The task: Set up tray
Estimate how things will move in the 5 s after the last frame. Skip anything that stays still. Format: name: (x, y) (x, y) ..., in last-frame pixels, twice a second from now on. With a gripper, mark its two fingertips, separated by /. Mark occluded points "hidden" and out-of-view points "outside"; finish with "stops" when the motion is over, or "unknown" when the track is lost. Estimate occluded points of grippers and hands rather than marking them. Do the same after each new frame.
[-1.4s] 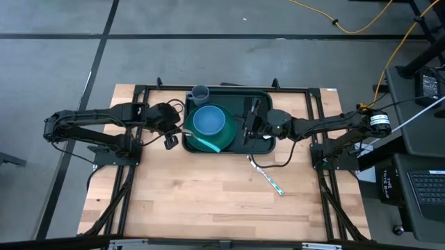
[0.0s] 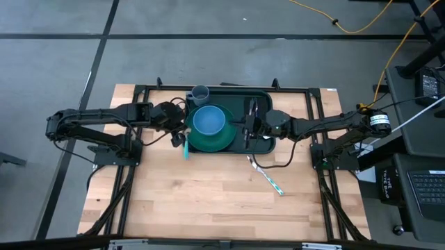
teal-handled spoon: (186, 142) (185, 148) (183, 154) stops
robot's left gripper: (187, 127)/(187, 127) (188, 128)/(188, 128) (188, 129)/(188, 129) (182, 134)/(184, 137) (181, 145)/(183, 149) (181, 150)/(184, 153) (181, 153)/(184, 156) (182, 153)/(185, 156) (182, 153)/(185, 156) (183, 154)/(185, 157) (183, 157)/(184, 158)

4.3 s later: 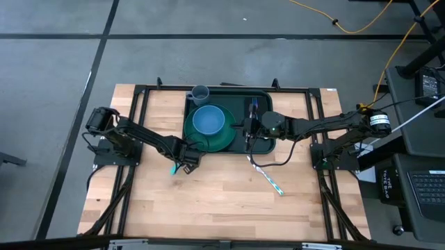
teal-handled spoon: (182, 157) (183, 157) (184, 154) (188, 139) (197, 127) (208, 121) (209, 123) stops
robot's left gripper: (182, 154)/(185, 157) (183, 156)/(184, 157) (185, 155)/(185, 156) (193, 139)/(193, 140) (206, 124)/(206, 125) (218, 117)/(218, 118) (219, 120)/(219, 121) stops
robot's right gripper: (230, 127)/(230, 125) (230, 127)/(230, 125) (230, 127)/(230, 125) (230, 127)/(230, 126) (227, 128)/(227, 126) (227, 125)/(227, 123) (225, 127)/(226, 116) (219, 130)/(220, 118) (214, 129)/(216, 118) (213, 128)/(214, 118) (214, 123)/(214, 120)

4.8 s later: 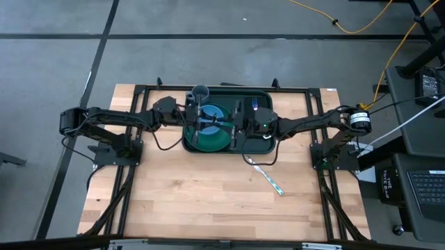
teal-handled spoon: (211, 124) (213, 122) (219, 118) (223, 118) (235, 114) (251, 110) (255, 111) (255, 113) (252, 114) stops
robot's left gripper: (220, 121)/(220, 122) (220, 119)/(220, 125) (209, 119)/(208, 128) (195, 125)/(195, 125) (182, 125)/(182, 125) stops
robot's right gripper: (214, 124)/(214, 120) (214, 122)/(214, 119) (217, 119)/(218, 116) (221, 119)/(222, 117) (231, 114)/(232, 112) (247, 109)/(250, 108) (250, 110)/(252, 109) (255, 111)/(257, 110) (251, 117)/(253, 116) stops

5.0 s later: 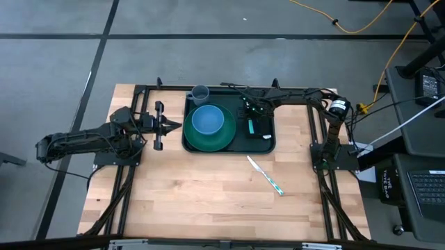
robot's right gripper: (249, 118)/(251, 118) (250, 119)/(254, 119) (249, 118)/(252, 118) (249, 118)/(252, 118) (249, 118)/(252, 118) (249, 119)/(252, 119) (247, 119)/(251, 119) (247, 116)/(252, 116) (249, 102)/(254, 100) (236, 115)/(239, 109) (245, 130)/(247, 124)

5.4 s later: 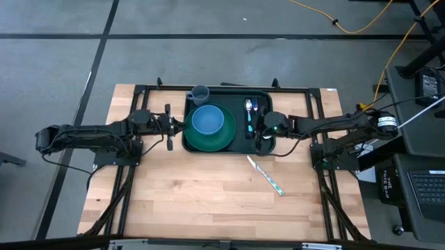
robot's right gripper: (242, 131)/(244, 124) (246, 133)/(247, 132) (255, 149)/(255, 149) (267, 163)/(267, 163) (272, 175)/(272, 175) (270, 177)/(274, 171) (270, 179)/(275, 172) (267, 178)/(272, 171) (264, 178)/(268, 171) (266, 176)/(268, 173) (267, 175)/(267, 174)

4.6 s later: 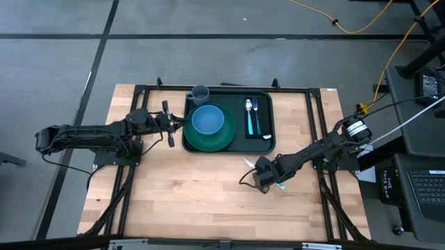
knife with teal patterned handle: (265, 174) (263, 175) (259, 169) (252, 154) (243, 151) (243, 145) (257, 143) (258, 132) (262, 122) (266, 113) (266, 111)
robot's left gripper: (190, 121)/(190, 121) (190, 121)/(190, 121) (190, 120)/(190, 120) (182, 120)/(182, 120) (175, 121)/(175, 121) (175, 125)/(175, 125) (176, 125)/(176, 125) (176, 125)/(176, 125) (176, 125)/(176, 125) (175, 121)/(175, 121) (175, 121)/(175, 121)
robot's right gripper: (266, 175)/(268, 173) (266, 175)/(266, 175) (262, 170)/(262, 170) (253, 154)/(253, 153) (243, 152)/(243, 152) (242, 146)/(242, 145) (253, 140)/(253, 140) (257, 132)/(257, 131) (260, 118)/(260, 117) (266, 112)/(266, 112) (269, 113)/(270, 113)

